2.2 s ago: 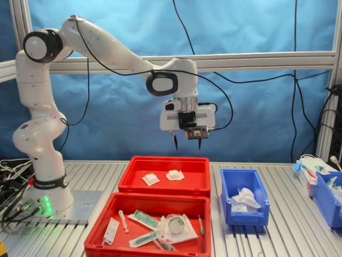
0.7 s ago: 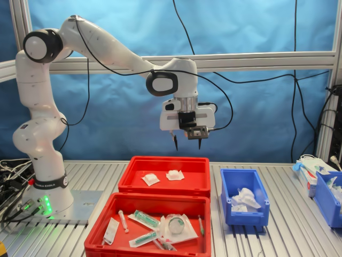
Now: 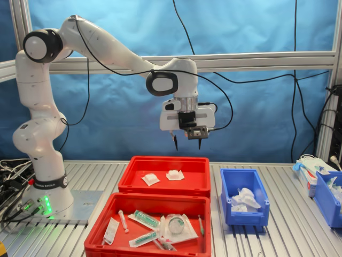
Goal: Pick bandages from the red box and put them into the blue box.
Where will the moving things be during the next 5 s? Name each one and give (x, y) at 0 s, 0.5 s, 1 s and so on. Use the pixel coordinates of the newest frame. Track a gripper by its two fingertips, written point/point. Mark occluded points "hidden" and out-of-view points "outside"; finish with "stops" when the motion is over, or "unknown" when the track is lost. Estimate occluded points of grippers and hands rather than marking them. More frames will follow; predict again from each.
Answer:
robot gripper: (177, 150)/(199, 149) (177, 150)/(199, 149) (177, 150)/(199, 149) (177, 150)/(199, 149) (177, 150)/(200, 149) (179, 151)/(200, 148) (178, 158)/(197, 156) (171, 173)/(189, 172) (167, 178)/(185, 178) stops

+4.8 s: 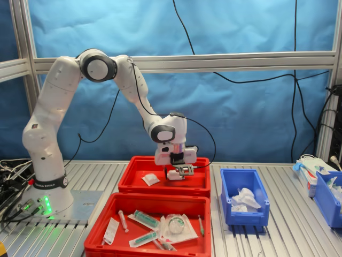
white wrapped bandage: (175, 175) (176, 174) (177, 173) (182, 177) (183, 177) (184, 177) (184, 176) (188, 162) (206, 145) (230, 149) (242, 161)
robot gripper: (166, 180)/(183, 179) (165, 179)/(182, 177) (166, 177)/(183, 175) (173, 178)/(189, 177) (180, 178)/(186, 177) (183, 177)/(185, 177) (182, 176)/(185, 175) (187, 161)/(189, 161) (204, 144)/(208, 143) (227, 148)/(231, 147) (238, 161)/(242, 160)

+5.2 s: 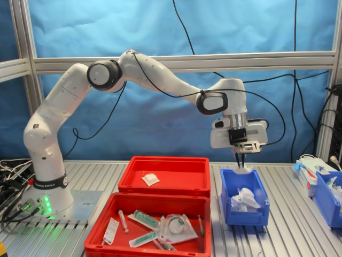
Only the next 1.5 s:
white wrapped bandage: (243, 169) (242, 173) (239, 193) (238, 200)
robot gripper: (239, 168)/(243, 168) (239, 172)/(243, 172) (238, 171)/(245, 171) (236, 170)/(251, 169)

